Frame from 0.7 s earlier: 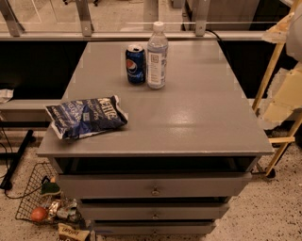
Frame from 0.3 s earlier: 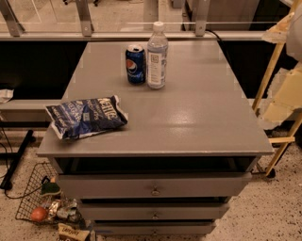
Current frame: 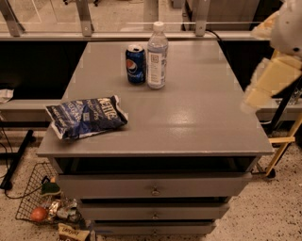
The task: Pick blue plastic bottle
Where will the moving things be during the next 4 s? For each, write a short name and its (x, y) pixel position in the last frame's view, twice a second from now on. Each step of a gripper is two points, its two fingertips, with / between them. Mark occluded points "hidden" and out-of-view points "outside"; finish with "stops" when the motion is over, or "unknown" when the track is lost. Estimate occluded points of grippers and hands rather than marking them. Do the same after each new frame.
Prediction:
robot gripper: (245, 110)/(253, 33) (210, 81)/(229, 33) (194, 73)/(218, 36) (182, 77)/(205, 43) (159, 79)/(185, 47) (148, 74)/(174, 45) (140, 68)/(161, 46) (138, 62)/(152, 47) (145, 56)/(153, 46)

